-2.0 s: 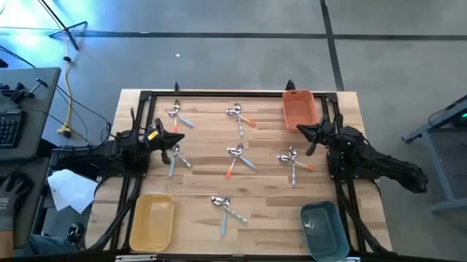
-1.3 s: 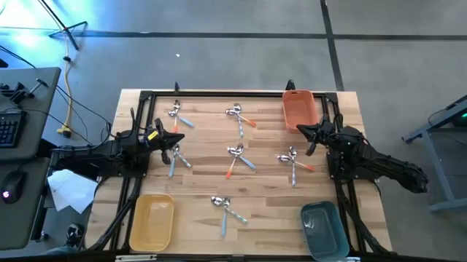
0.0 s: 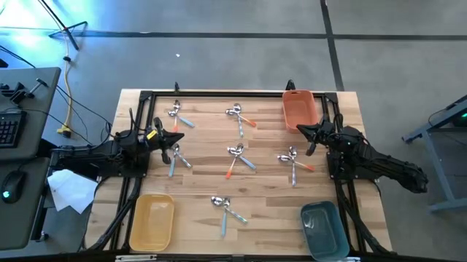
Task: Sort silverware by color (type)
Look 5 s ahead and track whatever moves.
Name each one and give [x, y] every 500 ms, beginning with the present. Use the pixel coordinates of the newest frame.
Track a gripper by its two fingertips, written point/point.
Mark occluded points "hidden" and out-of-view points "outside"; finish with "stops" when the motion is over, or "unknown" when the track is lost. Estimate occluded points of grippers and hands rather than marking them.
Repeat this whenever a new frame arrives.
blue-handled spoon: [242, 158] [242, 158] [242, 158] [242, 158] [242, 158] [242, 158] [242, 158] [242, 158] [242, 158] [245, 155] [259, 140]
robot's left gripper: [184, 135]/[184, 135] [184, 135]/[184, 135] [184, 135]/[184, 135] [184, 134]/[184, 135] [184, 134]/[184, 134] [183, 130]/[183, 130] [177, 122]/[177, 122] [176, 118]/[176, 118] [174, 114]/[174, 114] [176, 115]/[176, 115] [177, 116]/[177, 116]
robot's right gripper: [297, 126]/[297, 126] [297, 126]/[297, 126] [297, 126]/[297, 126] [303, 121]/[303, 121] [297, 118]/[297, 118] [272, 130]/[272, 130] [249, 149]/[250, 147] [243, 161]/[246, 155] [242, 162]/[244, 158] [244, 162]/[245, 161] [269, 128]/[269, 127]

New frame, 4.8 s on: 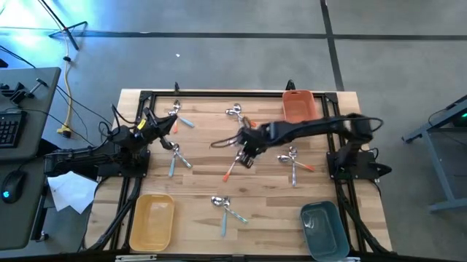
blue-handled spoon: [247, 149] [277, 126] [296, 113] [298, 115] [298, 115] [298, 115] [298, 115] [298, 115] [298, 115] [298, 115] hidden
robot's left gripper: [177, 116]/[177, 116] [178, 116]/[178, 116] [177, 115]/[177, 115] [179, 116]/[179, 116] [180, 117]/[180, 117] [188, 138]/[188, 138] [193, 148]/[193, 148] [195, 156]/[195, 156] [204, 158]/[204, 158] [210, 148]/[210, 148] [205, 120]/[205, 120]
robot's right gripper: [246, 150]/[247, 149] [293, 112]/[294, 111] [298, 116]/[299, 115] [297, 118]/[301, 116] [274, 115]/[276, 113] [248, 152]/[248, 152] [246, 165]/[246, 165] [237, 171]/[237, 171] [241, 162]/[241, 162] [231, 137]/[231, 137] [236, 113]/[236, 113]

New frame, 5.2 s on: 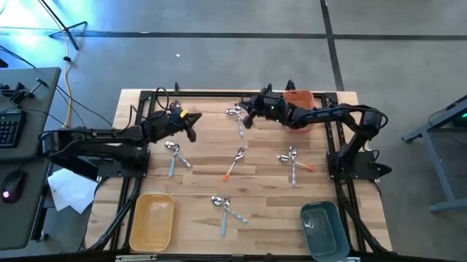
robot's left gripper: [202, 114]/[202, 114] [209, 132]/[209, 132] [211, 155]/[211, 155] [211, 159]/[211, 159] [210, 166]/[210, 166] [218, 180]/[218, 180] [223, 194]/[223, 195] [229, 201]/[226, 207] [227, 203]/[224, 208] [223, 202]/[220, 207] [217, 197]/[214, 202]
robot's right gripper: [239, 103]/[239, 103] [233, 118]/[233, 118] [227, 138]/[227, 138] [225, 149]/[225, 149] [230, 163]/[231, 160] [252, 173]/[252, 172] [259, 154]/[259, 154] [268, 138]/[268, 138] stops

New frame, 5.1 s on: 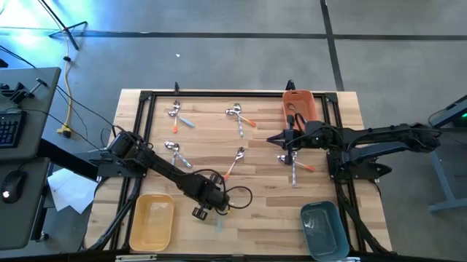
robot's left gripper: [216, 196]/[214, 201] [211, 195]/[210, 199] [209, 193]/[208, 193] [184, 214]/[184, 215] [168, 230]/[168, 230] [156, 226]/[156, 226] [158, 223]/[158, 223] [152, 218]/[152, 218] [153, 221]/[153, 221] [158, 220]/[159, 220] [156, 219]/[160, 223]

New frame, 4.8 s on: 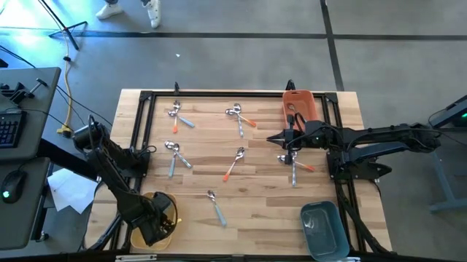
robot's left gripper: [159, 218]/[162, 221] [160, 214]/[163, 219] [204, 193]/[204, 193] [200, 186]/[200, 186] [205, 185]/[205, 185] [218, 189]/[218, 189] [203, 194]/[203, 194] [209, 196]/[209, 196] [215, 193]/[215, 193] [221, 195]/[221, 195] [225, 176]/[225, 176]
robot's right gripper: [267, 139]/[267, 139] [274, 147]/[274, 146] [279, 162]/[279, 161] [283, 169]/[283, 169] [283, 170]/[283, 170] [283, 170]/[283, 170] [283, 170]/[283, 170] [284, 177]/[284, 176] [283, 178]/[283, 178] [283, 176]/[283, 176] [280, 153]/[280, 153]

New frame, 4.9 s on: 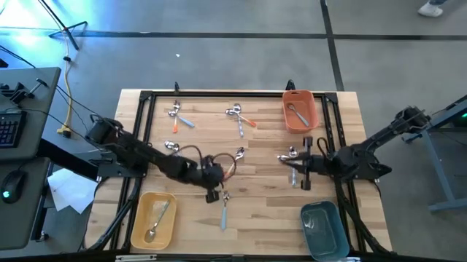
orange-handled spoon: [241, 117] [241, 117] [241, 117] [241, 117] [241, 117] [241, 117] [241, 114] [247, 121] [262, 144] [276, 174] [304, 210]
robot's left gripper: [224, 180]/[224, 180] [228, 158]/[228, 158] [225, 131]/[225, 131] [220, 116]/[220, 116] [218, 114]/[218, 114] [218, 117]/[218, 117] [219, 118]/[219, 118] [221, 123]/[221, 123] [218, 126]/[218, 126] [219, 127]/[219, 127] [220, 133]/[220, 133]
robot's right gripper: [282, 161]/[282, 160] [271, 135]/[271, 135] [263, 109]/[263, 109] [247, 105]/[247, 103] [243, 117]/[246, 111] [244, 123]/[247, 118] [247, 119]/[247, 119] [242, 117]/[242, 116] [263, 146]/[263, 146] [283, 177]/[283, 177] [309, 217]/[309, 217]

